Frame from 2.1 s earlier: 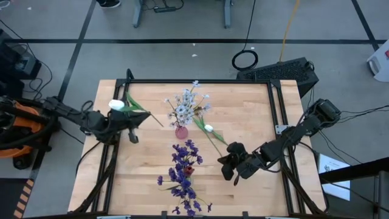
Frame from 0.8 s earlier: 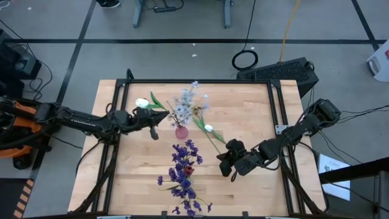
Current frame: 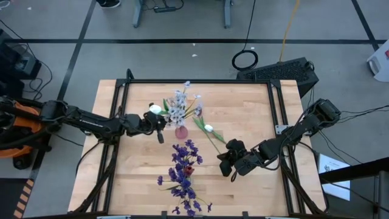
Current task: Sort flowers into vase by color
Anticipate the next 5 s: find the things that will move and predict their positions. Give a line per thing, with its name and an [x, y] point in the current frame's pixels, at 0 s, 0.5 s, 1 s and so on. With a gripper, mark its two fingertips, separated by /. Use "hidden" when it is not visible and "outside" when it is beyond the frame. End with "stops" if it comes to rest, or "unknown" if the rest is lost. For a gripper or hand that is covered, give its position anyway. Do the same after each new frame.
white tulip: [224, 142] [224, 142] [224, 142] [224, 142] [224, 142] [224, 142] [224, 142] [224, 142] [225, 143] [224, 139] [222, 133]
robot's left gripper: [175, 118]/[175, 118] [173, 118]/[175, 123] [163, 116]/[164, 122] [156, 125]/[158, 130] [155, 124]/[157, 127] [153, 124]/[156, 125] [154, 124]/[156, 126] [154, 124]/[156, 125] [153, 123]/[156, 125] [152, 125]/[155, 127] [157, 129]/[158, 134]
robot's right gripper: [218, 156]/[218, 156] [218, 156]/[218, 156] [217, 156]/[217, 156] [216, 146]/[216, 146] [219, 134]/[219, 134] [224, 134]/[224, 134] [223, 133]/[225, 131] [220, 139]/[223, 135] [223, 143]/[224, 141] [228, 141]/[228, 141] [222, 133]/[222, 133]

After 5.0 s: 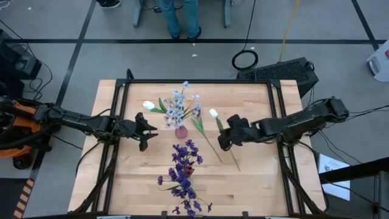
white tulip: [162, 110] [162, 110] [162, 110] [162, 110] [162, 110] [162, 110] [163, 111] [165, 123] [166, 120] [168, 122] [172, 123]
white tulip: [222, 133] [219, 110] [205, 111] [202, 115] [196, 117] [192, 117] [188, 118] [183, 120] [183, 120] [187, 120] [193, 121]
robot's right gripper: [222, 133]/[222, 133] [217, 112]/[217, 112] [200, 114]/[200, 114] [205, 115]/[205, 115] [189, 117]/[189, 117] [187, 114]/[187, 114] [184, 117]/[184, 117] [182, 120]/[182, 119] [181, 122]/[182, 121] [182, 120]/[183, 117] [188, 120]/[190, 114]

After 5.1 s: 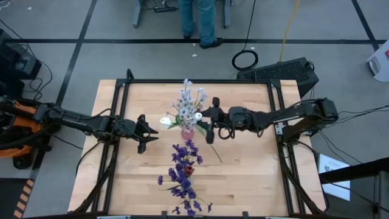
dark red tulip: [204, 131] [204, 131] [204, 131] [204, 131] [205, 132] [210, 139] [221, 157] [220, 165] [217, 171] [213, 174] [215, 168]
robot's left gripper: [158, 133]/[159, 138] [158, 133]/[159, 137] [158, 128]/[159, 133] [158, 127]/[159, 132] [156, 128]/[158, 132] [156, 131]/[157, 135] [156, 133]/[156, 138] [155, 139]/[156, 144] [156, 145]/[157, 149] [157, 150]/[158, 155] [158, 151]/[159, 155]
robot's right gripper: [191, 120]/[192, 114] [206, 123]/[207, 117] [212, 128]/[214, 124] [206, 135]/[209, 131] [207, 141]/[210, 138] [218, 149]/[218, 149] [230, 170]/[230, 170] [231, 186]/[231, 186] [226, 182]/[226, 182] [217, 192]/[217, 192] [217, 182]/[217, 182]

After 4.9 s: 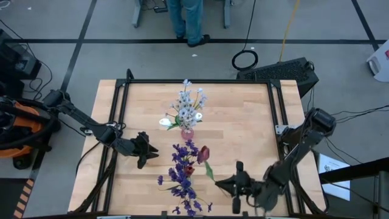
dark red tulip: [210, 168] [235, 167] [210, 176] [199, 179] [192, 179] [186, 178] [183, 178] stops
robot's left gripper: [158, 151]/[159, 156] [159, 151]/[159, 156] [159, 151]/[159, 156] [159, 152]/[160, 156] [159, 152]/[160, 156] [160, 152]/[160, 156] [160, 152]/[160, 156] [160, 152]/[160, 156] [160, 152]/[160, 156] [162, 146]/[162, 151] [164, 125]/[164, 131]
robot's right gripper: [216, 185]/[216, 185] [225, 178]/[225, 178] [200, 183]/[200, 183] [190, 185]/[190, 185] [186, 183]/[186, 183] [185, 184]/[185, 184] [185, 184]/[185, 184] [187, 186]/[187, 182] [204, 186]/[203, 181] [219, 173]/[219, 173] [228, 150]/[228, 150]

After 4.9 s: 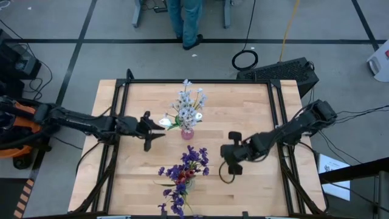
robot's left gripper: [165, 130]/[166, 135] [159, 122]/[159, 127] [153, 121]/[153, 126] stops
robot's right gripper: [226, 156]/[226, 156] [235, 135]/[235, 135] [239, 126]/[239, 126] [241, 129]/[241, 129] [242, 130]/[242, 130] [244, 127]/[244, 127] [241, 131]/[241, 131] stops

